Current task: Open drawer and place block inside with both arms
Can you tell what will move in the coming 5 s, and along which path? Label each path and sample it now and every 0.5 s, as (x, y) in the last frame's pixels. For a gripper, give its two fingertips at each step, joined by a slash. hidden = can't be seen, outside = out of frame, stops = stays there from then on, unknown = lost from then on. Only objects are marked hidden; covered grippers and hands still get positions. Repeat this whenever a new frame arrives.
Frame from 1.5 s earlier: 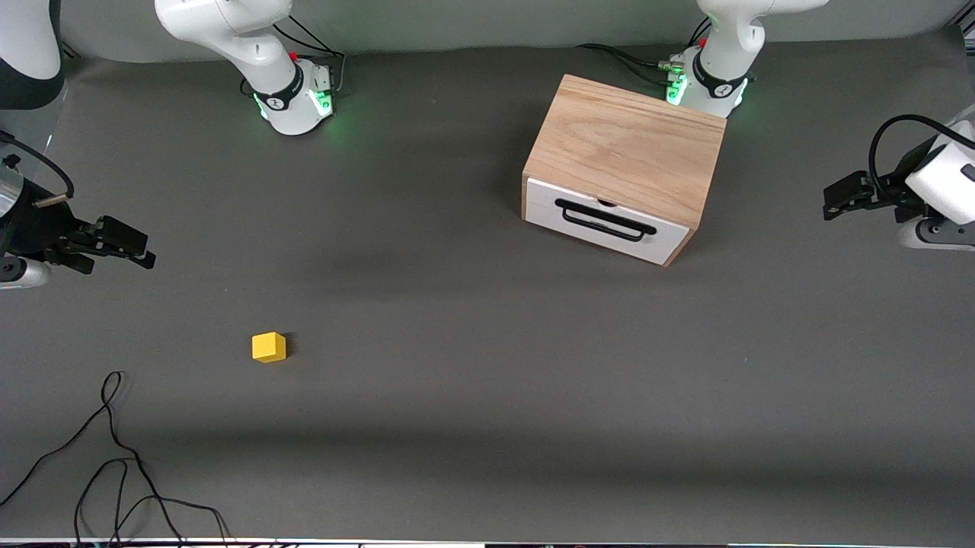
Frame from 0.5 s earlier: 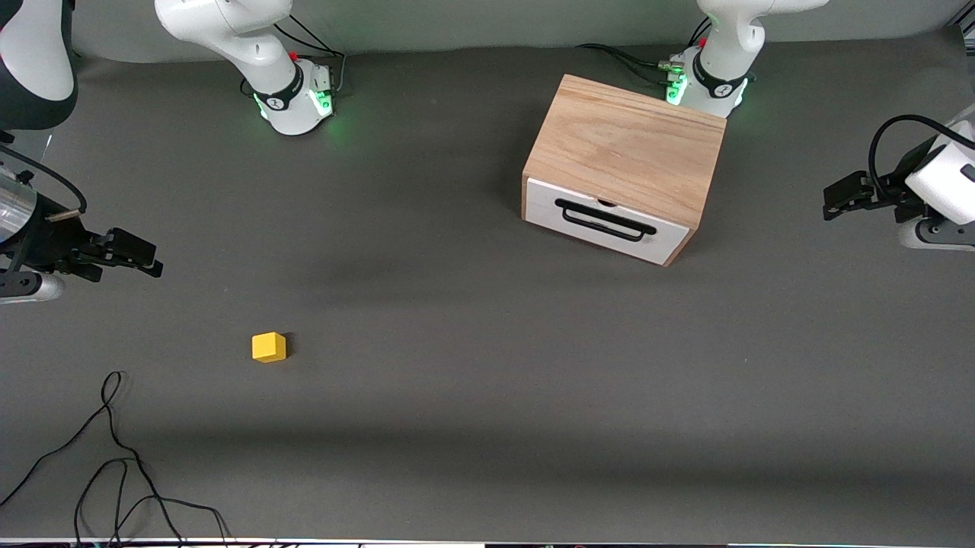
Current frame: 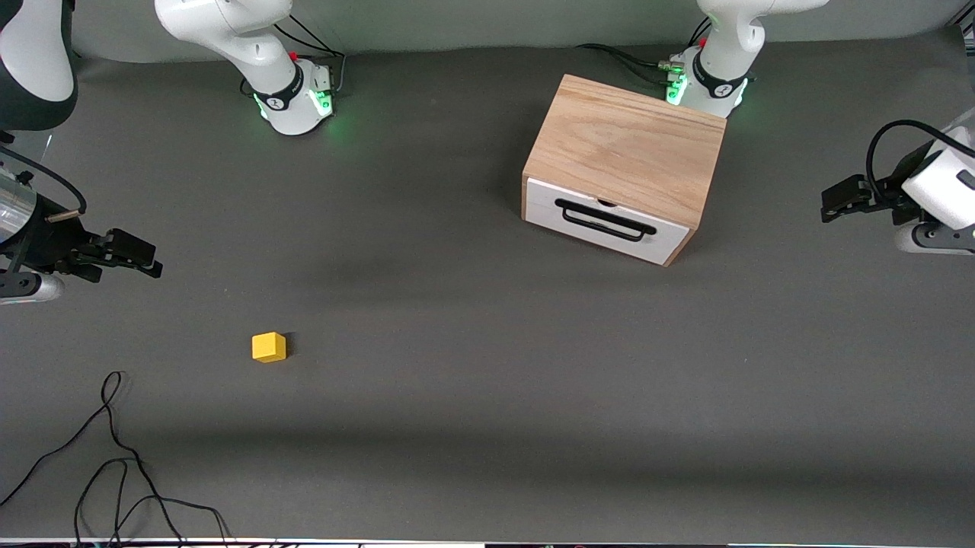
robot's left gripper: (827, 216)/(893, 218) (805, 220)/(868, 214) (734, 216)/(785, 185) (669, 205)/(702, 158) (604, 187)/(630, 139) (590, 211)/(610, 164) (596, 245)/(612, 203) (594, 260)/(610, 219) (592, 262)/(608, 222) (590, 267)/(606, 228) (587, 278)/(604, 238)
robot's right gripper: (103, 276)/(158, 272) (103, 277)/(159, 273) (107, 280)/(162, 276) (117, 290)/(171, 286) (127, 303)/(181, 300) stops

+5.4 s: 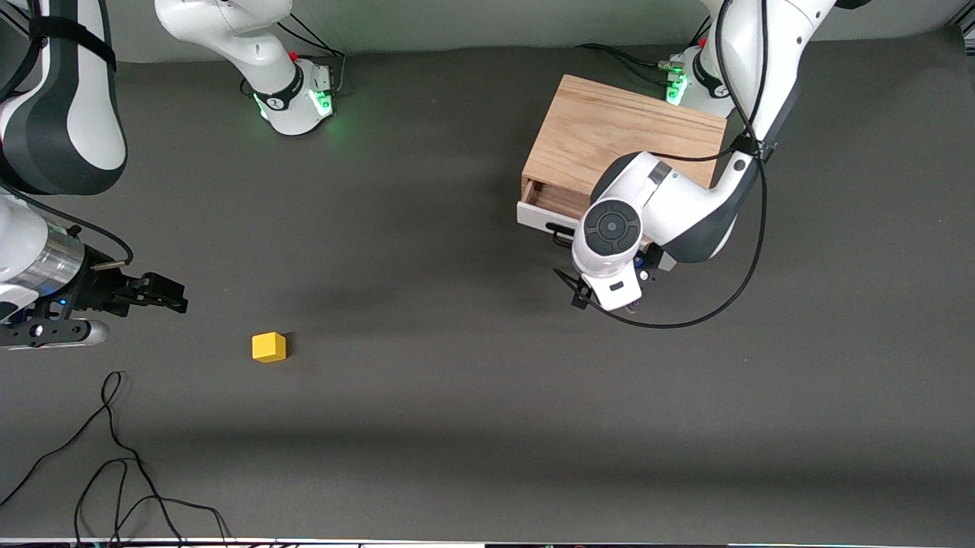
white-fronted wooden drawer with black handle: (611, 199) (605, 218) (600, 232) (594, 253) stops
robot's left gripper: (583, 293)/(599, 252) (578, 316)/(593, 276) (573, 332)/(588, 292) (568, 362)/(581, 321) (580, 385)/(596, 344) (695, 334)/(729, 294) (785, 256)/(842, 237) (796, 216)/(858, 213) (800, 216)/(863, 221) stops
robot's right gripper: (129, 310)/(183, 307) (129, 311)/(183, 308) (129, 311)/(183, 308) (129, 311)/(183, 308) (129, 311)/(183, 308) (131, 318)/(184, 316) (173, 336)/(222, 334) (211, 358)/(255, 354) (235, 355)/(276, 350) (248, 355)/(288, 350) (251, 353)/(290, 349)

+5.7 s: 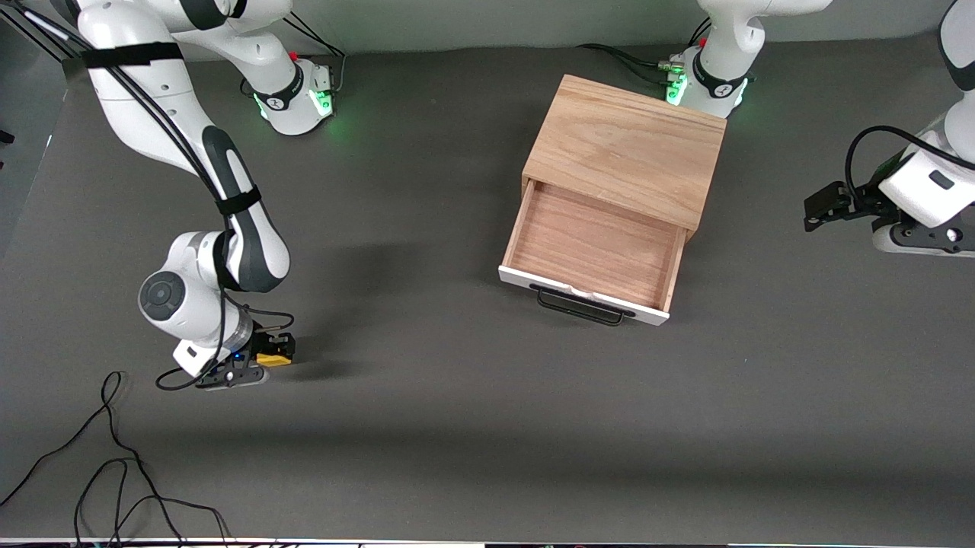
yellow block: (274, 352) (313, 348) (385, 319) (500, 286) (556, 260) (564, 247) stops
robot's right gripper: (265, 359)/(288, 355) (304, 351)/(330, 352) (377, 321)/(406, 327) (496, 287)/(524, 292) (541, 264)/(567, 268) (552, 248)/(577, 252) (553, 243)/(578, 248) (547, 240)/(590, 249) (476, 270)/(524, 284) (312, 295)/(360, 314) (179, 310)/(227, 323)

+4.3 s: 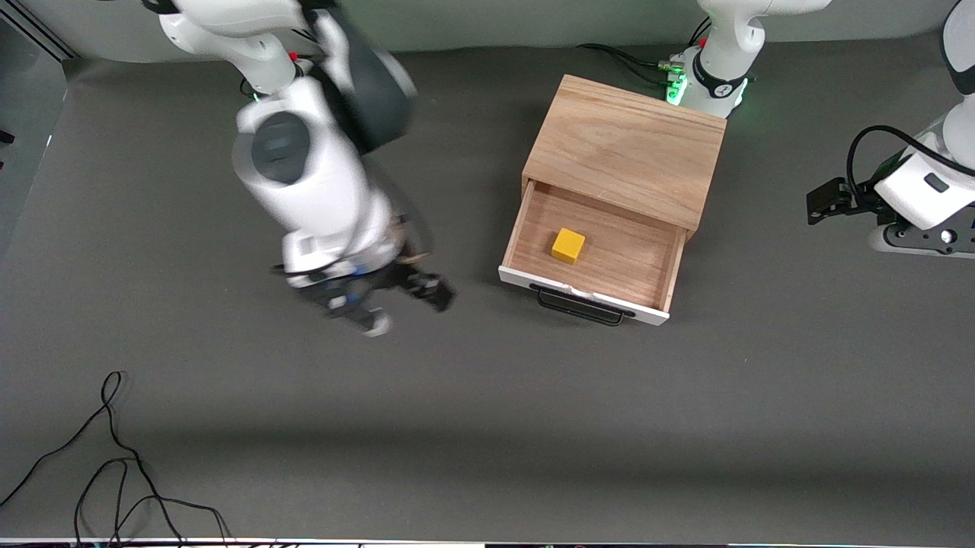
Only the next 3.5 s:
robot's right gripper: (393, 286)/(440, 306) (244, 304)/(293, 318) (131, 311)/(182, 320) (133, 312)/(185, 319) (133, 314)/(186, 320) (130, 315)/(182, 321) (109, 296)/(162, 300) (125, 247)/(176, 249)

